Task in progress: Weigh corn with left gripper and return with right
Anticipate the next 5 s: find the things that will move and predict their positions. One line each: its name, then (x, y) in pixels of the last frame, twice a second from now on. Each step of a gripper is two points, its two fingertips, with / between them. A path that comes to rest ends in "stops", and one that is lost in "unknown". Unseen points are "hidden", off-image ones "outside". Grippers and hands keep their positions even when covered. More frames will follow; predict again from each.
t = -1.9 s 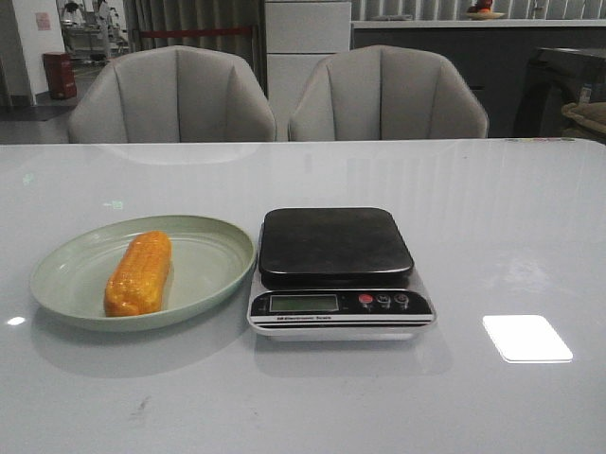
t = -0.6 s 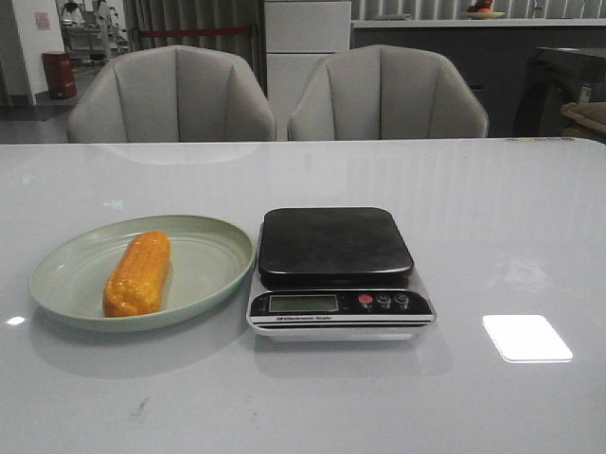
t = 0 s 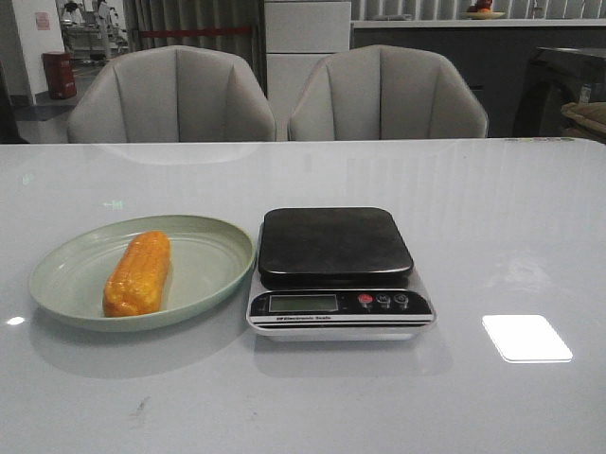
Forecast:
orange corn cob: (139, 273) (139, 273) (139, 273) (142, 273) (144, 273) (168, 258) (282, 181) (335, 225) (331, 228) stops
robot's left gripper: outside outside outside (48, 203)/(114, 205) (127, 275)/(182, 276) (153, 278)/(183, 278) (280, 188)/(309, 185) (339, 235)/(379, 229) (327, 239)/(370, 232) (312, 172)/(361, 165) (223, 39)/(271, 30)

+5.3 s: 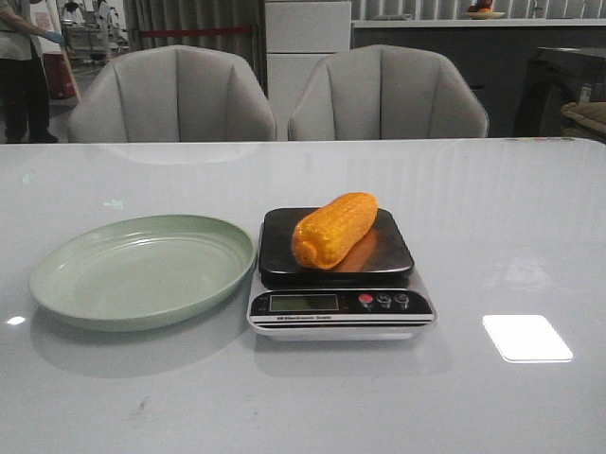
orange corn cob: (334, 230) (334, 230) (334, 230) (334, 230) (334, 230) (334, 230) (334, 230) (334, 230) (293, 201) (178, 245) (144, 266)
robot's right gripper: outside outside outside outside outside (527, 47)/outside (311, 146)/(387, 167) (301, 213)/(369, 232) (276, 220)/(326, 231) (115, 252)/(170, 264) (98, 223)/(170, 240)

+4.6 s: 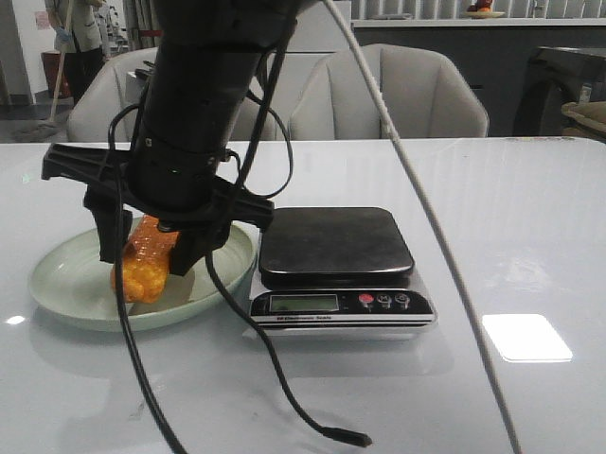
orange corn cob: (147, 258) (143, 269) stops
robot's right gripper: (110, 264)/(166, 276) (118, 203)/(193, 215) (287, 67)/(363, 63) (539, 18)/outside outside stops

